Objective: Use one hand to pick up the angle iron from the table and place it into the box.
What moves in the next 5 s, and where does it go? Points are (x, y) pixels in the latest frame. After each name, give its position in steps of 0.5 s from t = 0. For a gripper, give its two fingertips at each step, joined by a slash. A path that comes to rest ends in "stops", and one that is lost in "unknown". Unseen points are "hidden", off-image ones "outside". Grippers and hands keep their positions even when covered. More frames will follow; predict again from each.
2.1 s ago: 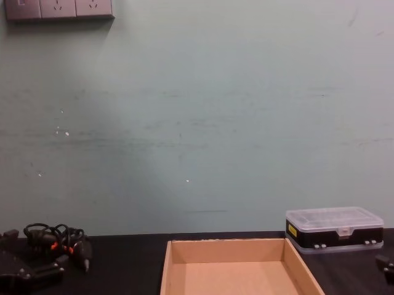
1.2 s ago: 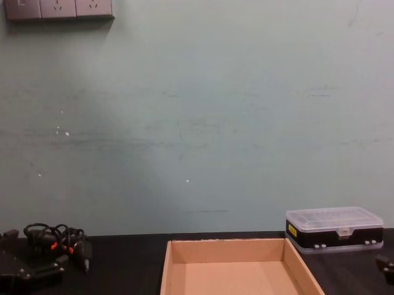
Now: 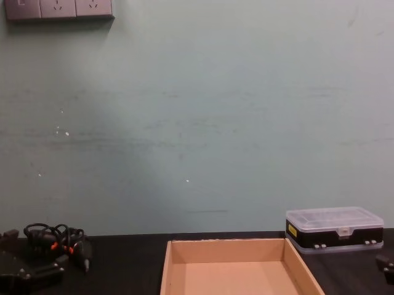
robot's right gripper: (381, 263)/outside (386, 251)/outside outside outside outside outside outside outside outside outside outside

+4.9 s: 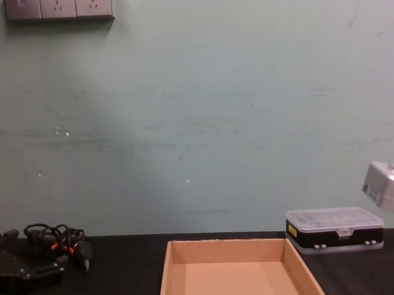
silver angle bracket: hidden hidden hidden (288, 221) (271, 245) (267, 266) (255, 284) (252, 287) stops
robot's right gripper: outside outside (339, 280)/(339, 275) (292, 216)/(295, 213) (272, 248)/(275, 245) (266, 268)/(269, 266) (262, 275)/(274, 265) (257, 261)/(284, 240) (273, 257)/(295, 222) outside/(314, 265) outside

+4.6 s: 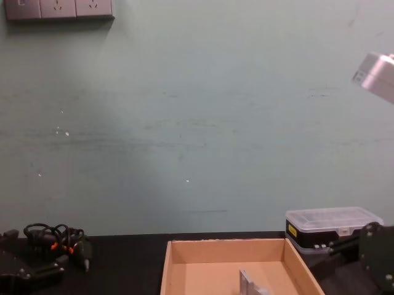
silver angle bracket: hidden hidden hidden hidden hidden hidden hidden hidden (230, 234) (212, 256) (203, 281)
robot's right gripper: outside/(315, 272) outside outside outside outside outside outside (265, 294)/(266, 289) (228, 227)/(230, 223) (209, 252)/(211, 249) (200, 281)/(202, 278)

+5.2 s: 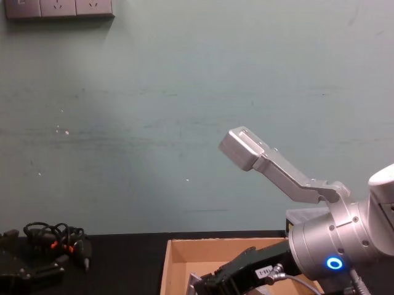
silver angle bracket: (200, 291) (193, 294) stops
robot's right gripper: (199, 289)/(202, 286) (195, 284)/(209, 269) (198, 269)/(226, 240) (223, 257)/(249, 221) outside/(259, 281) outside outside outside outside outside outside

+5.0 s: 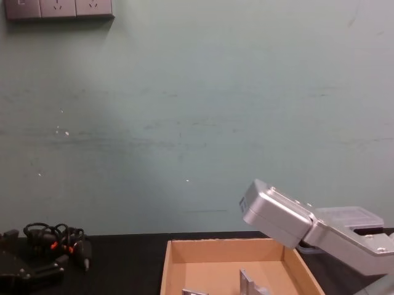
silver angle bracket: hidden hidden hidden (241, 234) (246, 234) (256, 237) (265, 249) (262, 268) (267, 269) stops
robot's right gripper: outside outside outside (239, 254)/(242, 250) (262, 232)/(265, 229) (268, 240)/(271, 237) (277, 250)/(279, 248) (274, 257)/(280, 251) (267, 260)/(287, 241) (268, 237)/(302, 212) (304, 203)/(346, 177)

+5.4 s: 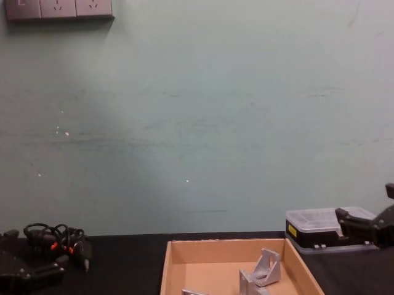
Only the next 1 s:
robot's right gripper: (341, 217)/(389, 192) (347, 226)/outside (346, 225)/outside

